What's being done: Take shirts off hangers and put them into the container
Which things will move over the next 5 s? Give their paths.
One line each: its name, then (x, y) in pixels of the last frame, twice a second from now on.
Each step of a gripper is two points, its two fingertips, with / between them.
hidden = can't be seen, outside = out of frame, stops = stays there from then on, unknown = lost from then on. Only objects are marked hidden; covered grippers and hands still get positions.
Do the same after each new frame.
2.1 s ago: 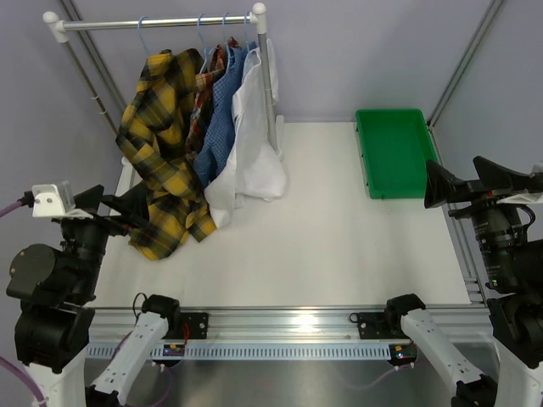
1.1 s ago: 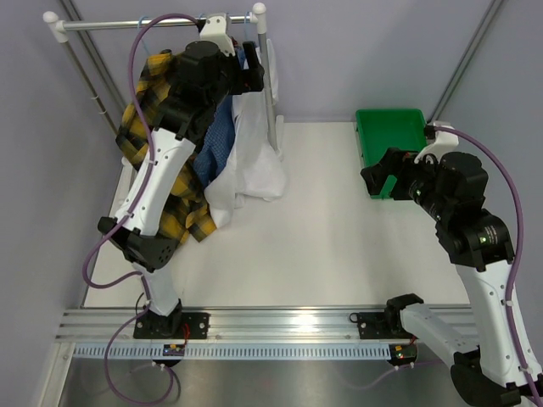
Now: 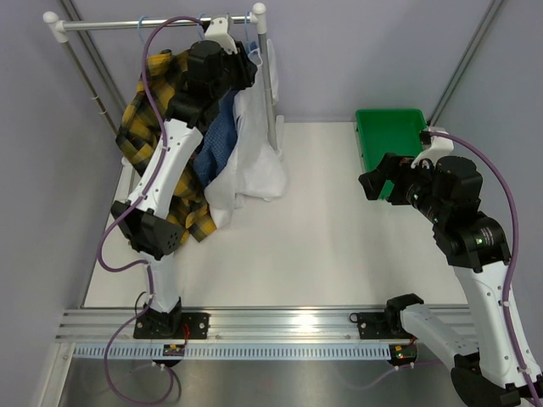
white shirt: (249, 148) (252, 146) (255, 144) (251, 126) (241, 138) (220, 146) (206, 155) (234, 192) (252, 217) stops
light blue hanger: (252, 72) (255, 72) (258, 71) (247, 58) (234, 92) (196, 116) (168, 133) (227, 159) (272, 178) stops
robot's left gripper: (247, 68)/(255, 67) (253, 67)/(259, 67) (258, 66)/(258, 66) (243, 49)/(244, 49) (223, 95)/(223, 95) (192, 146)/(193, 146) (130, 141)/(130, 141) (237, 166)/(237, 166) (270, 175)/(270, 175) stops
robot's right gripper: (361, 177)/(392, 177) (361, 179)/(392, 180) (361, 180)/(392, 180) (363, 183)/(394, 182) (361, 184)/(392, 181) (347, 159)/(375, 153) (340, 153)/(366, 146) (339, 157)/(364, 149) (293, 174)/(314, 169) (281, 168)/(298, 167) (278, 168)/(283, 168)

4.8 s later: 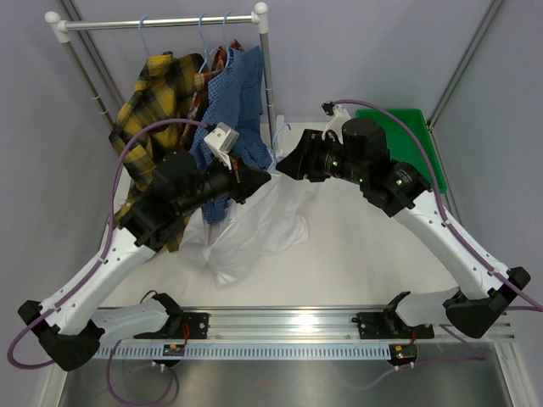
white shirt: (252, 219) (252, 219) (252, 217) (254, 211) (256, 204) (258, 198) (262, 192) (265, 186) (265, 182) (265, 180) (264, 177)
light blue hanger: (272, 180) (273, 180) (273, 179) (269, 174) (266, 169) (265, 163) (266, 156) (267, 148) (268, 140) (269, 135) (269, 133)
robot's left gripper: (270, 175)/(270, 175) (271, 175)/(271, 175) (273, 174)/(273, 174) (273, 167)/(275, 168) (274, 165)/(279, 168) (273, 166)/(273, 166) (251, 155)/(251, 155) (266, 141)/(266, 141) (269, 133)/(269, 133) (272, 127)/(272, 127) (271, 123)/(271, 123)
robot's right gripper: (277, 166)/(290, 166) (281, 168)/(281, 168) (278, 165)/(278, 165) (272, 160)/(272, 160) (265, 156)/(265, 156) (267, 158)/(267, 158) (285, 181)/(285, 181) (287, 177)/(309, 161) (267, 190)/(281, 162) (250, 192)/(256, 170) (240, 195)/(240, 195)

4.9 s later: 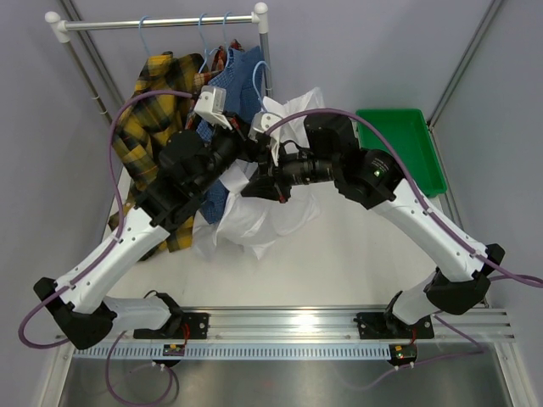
white shirt: (265, 178) (263, 167) (257, 155) (245, 152) (243, 166) (243, 168) (258, 170) (276, 171) (320, 159) (382, 142) (373, 185)
light blue hanger: (270, 134) (264, 127) (255, 121) (243, 117) (242, 127) (242, 127) (218, 156) (200, 191) (186, 204) (196, 198) (217, 145)
robot's left gripper: (272, 125)/(272, 125) (266, 110)/(266, 110) (245, 121)/(245, 121) (230, 115)/(231, 115) (238, 113)/(239, 113) (235, 106)/(235, 106) (215, 135)/(215, 135) (211, 182)/(211, 183) (174, 196)/(174, 196) (200, 193)/(200, 193) (223, 106)/(223, 106)
robot's right gripper: (242, 192)/(242, 192) (244, 219)/(244, 219) (268, 204)/(268, 204) (257, 205)/(257, 205) (256, 215)/(256, 215) (249, 219)/(249, 219) (300, 181)/(300, 181) (329, 135)/(329, 135) (378, 73)/(378, 73) (451, 3)/(451, 3) (363, 120)/(363, 120)

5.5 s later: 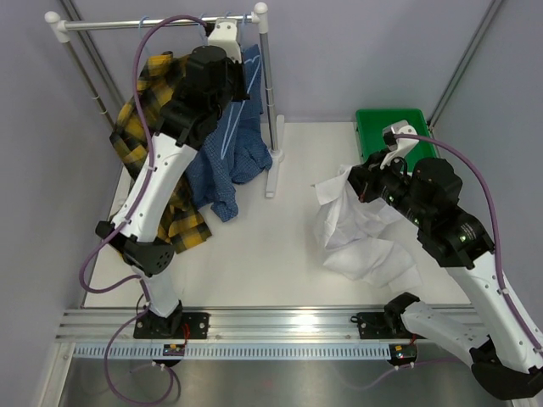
white shirt: (363, 231) (363, 232) (362, 233) (361, 230) (368, 203) (382, 160) (386, 138) (372, 153) (367, 159) stops
light blue hanger: (240, 89) (240, 80) (242, 80) (246, 83) (246, 82) (244, 81) (243, 81) (244, 81) (246, 82) (248, 82) (251, 82)
robot's left gripper: (242, 76)/(242, 76) (235, 53)/(235, 53) (247, 65)/(247, 65) (229, 86)/(252, 85) (179, 86)/(214, 90) (171, 159)/(205, 166) (175, 166)/(208, 172) (179, 171)/(212, 175) (181, 172)/(213, 176) (183, 176)/(215, 179) (179, 186)/(211, 188)
robot's right gripper: (344, 169)/(344, 169) (340, 173)/(340, 173) (341, 178)/(341, 178) (343, 180)/(343, 180) (356, 83)/(356, 83) outside (449, 44)/(449, 44) (404, 131)/(404, 131) (389, 138)/(414, 147) (325, 138)/(351, 131) (320, 158)/(342, 152)

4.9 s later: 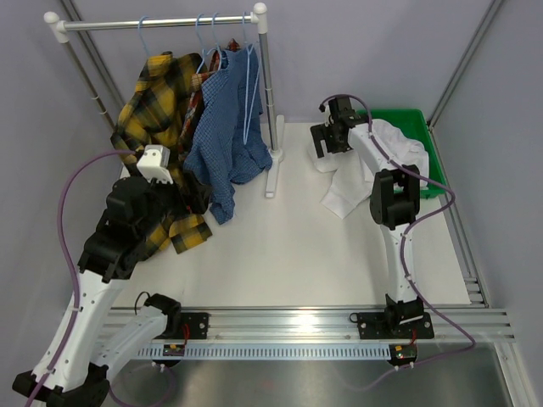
white shirt: (368, 159) (370, 159) (371, 159) (386, 145) (382, 150) (379, 156) (379, 156) (379, 156) (380, 156) (383, 153) (390, 146)
robot's right gripper: (320, 157)/(343, 151) (329, 167)/(331, 167) (342, 132)/(342, 132) (446, 64)/(446, 64) (410, 138)/(410, 138) (408, 174)/(408, 174) (399, 142)/(425, 150) (329, 178)/(354, 177) (330, 186)/(354, 195) (336, 188)/(342, 192) (342, 183)/(342, 183)

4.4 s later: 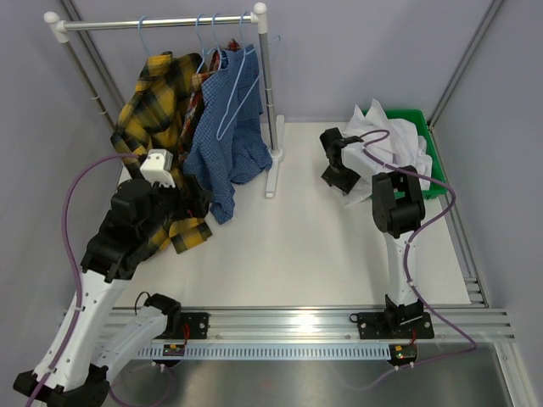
white shirt: (382, 154) (389, 147) (395, 138) (395, 146) (392, 146) (392, 147) (392, 147) (394, 148) (405, 146) (405, 148) (402, 150)
robot's left gripper: (179, 191)/(211, 193) (177, 192)/(208, 194) (174, 194)/(206, 196) (175, 194)/(207, 196) (175, 194)/(207, 196) (175, 194)/(207, 196) (176, 197)/(208, 198) (176, 201)/(208, 202) (173, 202)/(205, 203) (171, 201)/(203, 202) (169, 197)/(201, 198)
robot's right gripper: (333, 186)/(346, 194) (340, 188)/(340, 188) (414, 116)/(414, 116) (402, 161)/(402, 161) (385, 166)/(398, 173) (367, 106)/(393, 107) (348, 126)/(370, 125) (356, 123)/(356, 123) (411, 138)/(411, 138) (399, 173)/(399, 173) (397, 156)/(412, 162)

